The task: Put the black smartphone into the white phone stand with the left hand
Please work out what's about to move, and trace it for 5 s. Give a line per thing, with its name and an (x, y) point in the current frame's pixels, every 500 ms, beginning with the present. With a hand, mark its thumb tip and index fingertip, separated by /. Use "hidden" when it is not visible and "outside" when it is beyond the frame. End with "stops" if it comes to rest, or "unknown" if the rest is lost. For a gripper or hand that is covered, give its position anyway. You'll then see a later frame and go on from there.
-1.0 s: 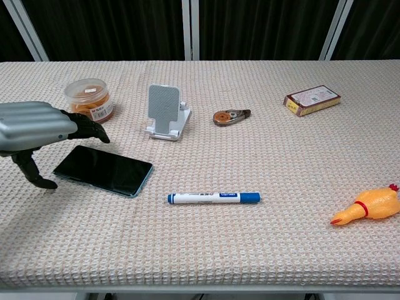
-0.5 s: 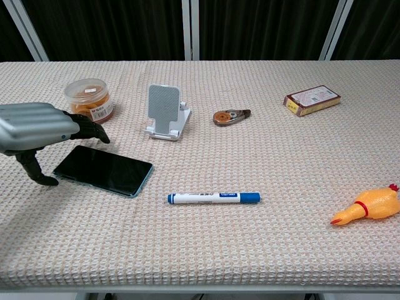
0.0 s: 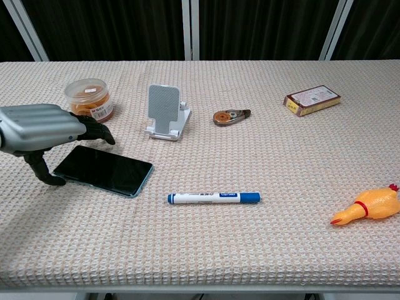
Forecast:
black smartphone: (103, 171) (101, 172) (108, 171) (111, 172) (104, 154) (75, 85) (113, 70) (166, 75) (176, 72) (165, 80) (154, 79)
silver and black robot hand: (64, 182)/(114, 143) (64, 181)/(102, 151) (70, 179)/(109, 148) (72, 181)/(112, 149) (64, 167)/(104, 130) (31, 92)/(79, 58) (72, 39)/(135, 39) (141, 53)/(193, 58) (152, 51)/(199, 56) (144, 63)/(187, 69) (133, 63)/(175, 70)

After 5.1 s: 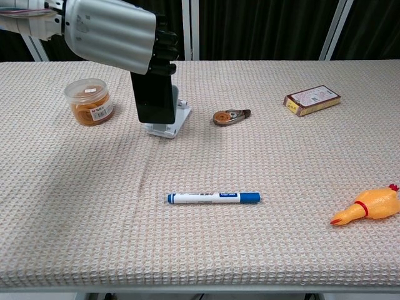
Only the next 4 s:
black smartphone: (152, 79) (148, 79) (154, 82) (162, 84) (156, 86) (155, 83) stops
silver and black robot hand: (131, 62)/(173, 70) (127, 62)/(169, 71) (134, 66)/(176, 74) (142, 67)/(183, 75) (137, 70)/(177, 78) (134, 67)/(177, 75) (132, 64)/(187, 77) outside outside

